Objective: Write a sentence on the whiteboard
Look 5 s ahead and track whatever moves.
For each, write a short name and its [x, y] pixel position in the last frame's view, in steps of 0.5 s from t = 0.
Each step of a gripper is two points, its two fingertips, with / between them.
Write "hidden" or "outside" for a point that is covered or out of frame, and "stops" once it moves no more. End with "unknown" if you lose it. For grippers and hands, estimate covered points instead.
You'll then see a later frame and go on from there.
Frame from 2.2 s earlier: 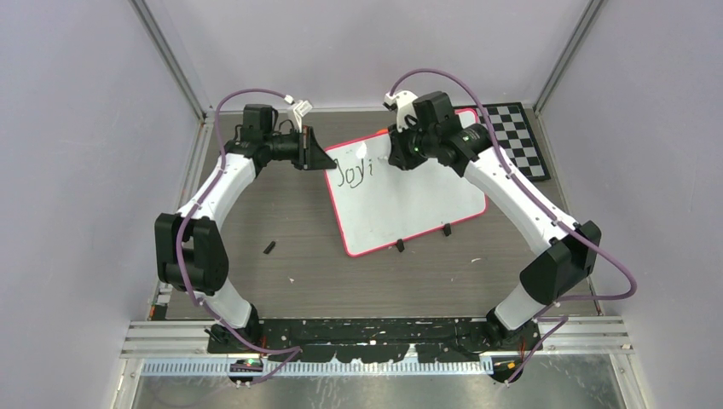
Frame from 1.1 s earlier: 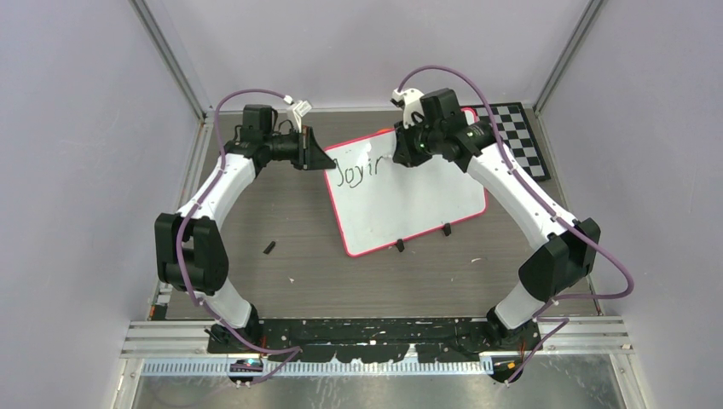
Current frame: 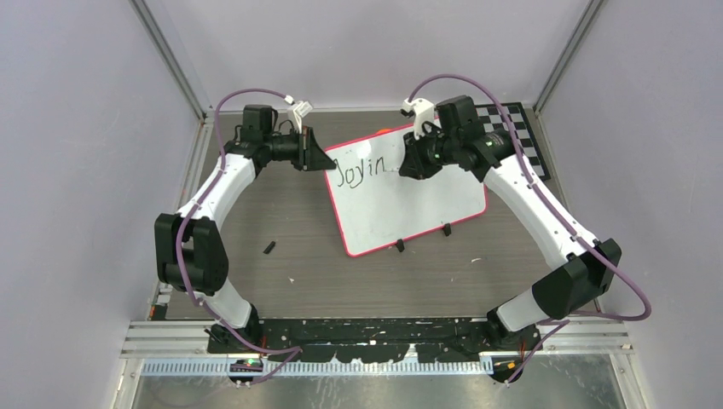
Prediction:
white marker pen: [402, 172] [412, 166] [414, 159] [414, 153] [413, 157] [413, 166] [414, 163] [415, 160] stops
robot's right gripper: [403, 172]/[405, 170] [418, 166]/[421, 165] [415, 162]/[417, 160] [414, 155]/[417, 154] [413, 155]/[416, 154] [415, 168]/[418, 166] [414, 162]/[417, 160] [417, 159]/[420, 158] [418, 162]/[421, 161] [411, 168]/[413, 167] [410, 168]/[412, 167]

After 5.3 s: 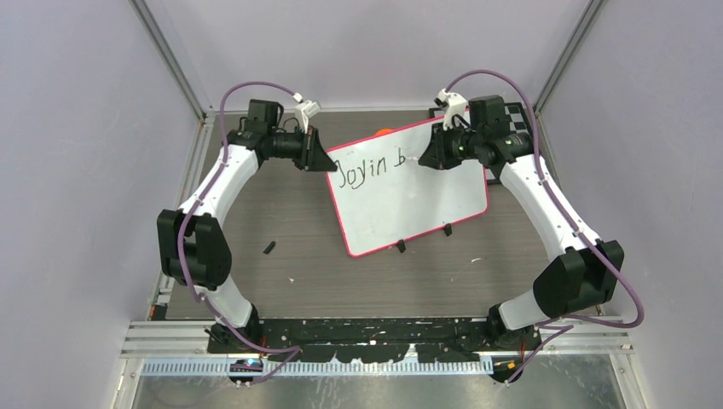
robot's right gripper: [420, 162]/[423, 161] [423, 159]/[426, 158] [420, 159]/[423, 158] [423, 161]/[426, 160] [424, 154]/[427, 153] [420, 159]/[423, 158] [425, 164]/[428, 163] [430, 158]/[433, 157] [430, 155]/[433, 154] [431, 161]/[434, 160] [434, 154]/[437, 153]

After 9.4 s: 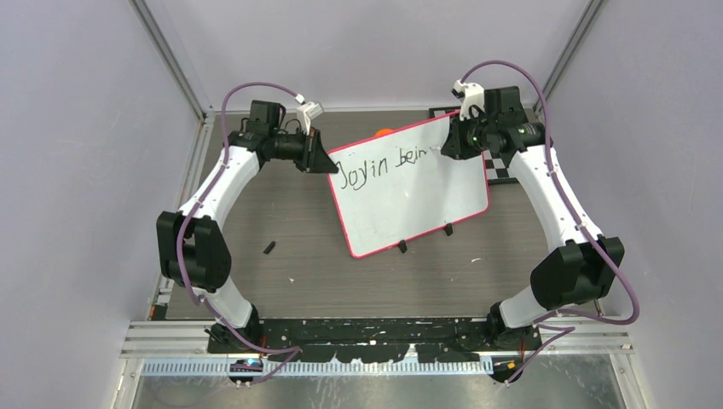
white marker pen: [443, 151] [441, 148] [441, 154] [441, 151] [442, 152] [436, 163] [425, 180] [410, 203] [402, 215] [399, 213] [396, 210]
robot's left gripper: [337, 169]/[338, 170] [337, 169]/[338, 170] [336, 169]/[338, 170] [337, 169]/[338, 170] [336, 169]/[338, 170] [337, 170]/[338, 170] [337, 169]/[339, 170] [337, 176]/[341, 179] [338, 180]/[344, 183] stops
robot's right gripper: [443, 152]/[446, 151] [441, 149]/[444, 148] [440, 157]/[443, 156] [443, 149]/[446, 148] [443, 150]/[446, 149] [442, 166]/[445, 165] [430, 175]/[433, 173] [409, 211]/[411, 209] [404, 218]/[406, 217] [399, 213]/[401, 211] [399, 205]/[402, 204]

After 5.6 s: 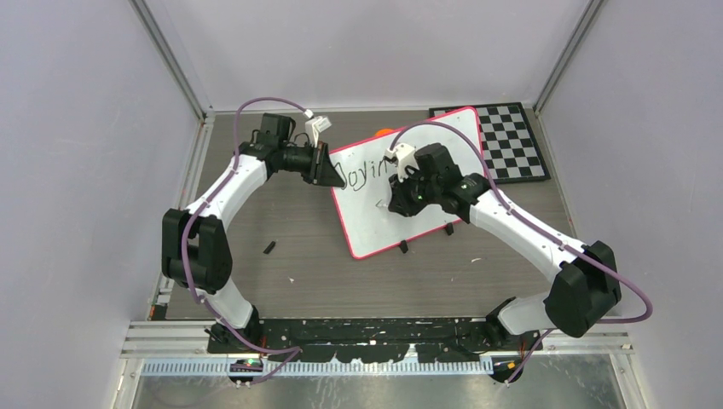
white marker pen: [391, 208] [394, 210] [395, 202] [397, 205] [400, 208] [403, 197] [404, 191] [401, 193] [401, 201] stops
robot's right gripper: [391, 207]/[394, 205] [394, 210]/[397, 208] [396, 202]/[399, 200] [396, 200]/[399, 198] [400, 209]/[403, 207] [404, 195]/[407, 193] [404, 191]/[407, 189] [402, 192]/[405, 190] [400, 198]/[403, 196] [406, 207]/[409, 206] [405, 200]/[408, 198]

